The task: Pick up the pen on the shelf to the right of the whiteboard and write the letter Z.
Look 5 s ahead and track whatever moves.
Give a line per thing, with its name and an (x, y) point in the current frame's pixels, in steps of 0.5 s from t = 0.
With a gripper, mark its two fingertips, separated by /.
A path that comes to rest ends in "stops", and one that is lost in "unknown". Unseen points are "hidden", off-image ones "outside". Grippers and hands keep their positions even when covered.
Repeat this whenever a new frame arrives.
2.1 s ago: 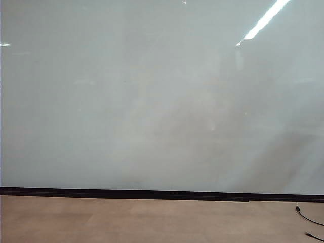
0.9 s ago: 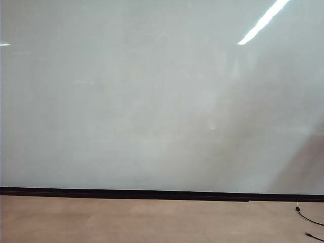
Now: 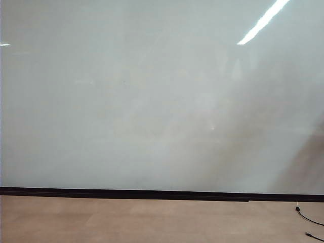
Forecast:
white marker pen: hidden hidden hidden hidden hidden hidden hidden hidden (315, 43) (219, 26) (155, 19)
robot's right gripper: outside outside outside outside outside outside outside outside outside (224, 24)/(227, 25) (156, 15)/(159, 15)

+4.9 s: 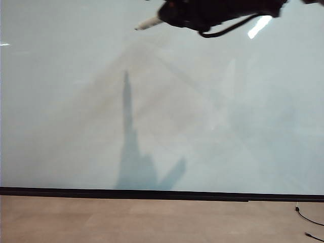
white marker pen: (157, 20) (139, 15) (144, 19) (149, 21) (153, 20) (167, 20) (180, 16) (168, 12) (148, 61) (142, 75) (150, 74)
robot's right gripper: (160, 15)/(163, 16) (140, 10)/(144, 11) (147, 14)/(150, 15) (153, 17)/(156, 17) (159, 18)/(162, 18) (167, 16)/(170, 16) (195, 13)/(198, 13) (176, 7)/(180, 8) (149, 60)/(152, 61) (142, 71)/(145, 71) (150, 72)/(153, 72)

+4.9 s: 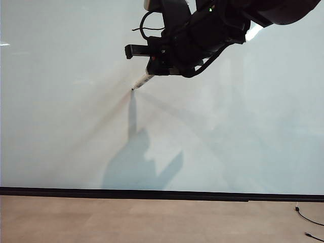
white marker pen: (149, 76) (157, 62) (173, 34) (187, 15) (184, 22) (149, 76) (152, 77) (149, 78) (153, 78) (159, 77) (187, 76)
robot's right gripper: (149, 72)/(152, 72) (158, 58)/(161, 58) (177, 26)/(180, 26) (190, 7)/(194, 7) (174, 5)/(177, 5) (145, 73)/(148, 73) (153, 72)/(156, 73) (151, 73)/(154, 73) (153, 74)/(156, 74) (164, 73)/(167, 74) (189, 72)/(192, 72)

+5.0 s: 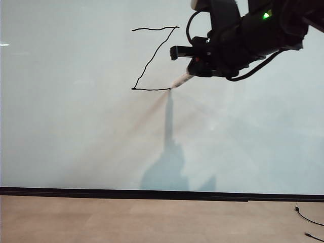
white marker pen: (188, 76) (200, 74) (222, 26) (291, 24) (320, 59) (315, 85) (319, 96) hidden hidden hidden hidden
robot's right gripper: (191, 72)/(194, 72) (202, 70)/(205, 70) (225, 18)/(229, 18) (299, 13)/(303, 13) outside outside outside outside outside outside outside

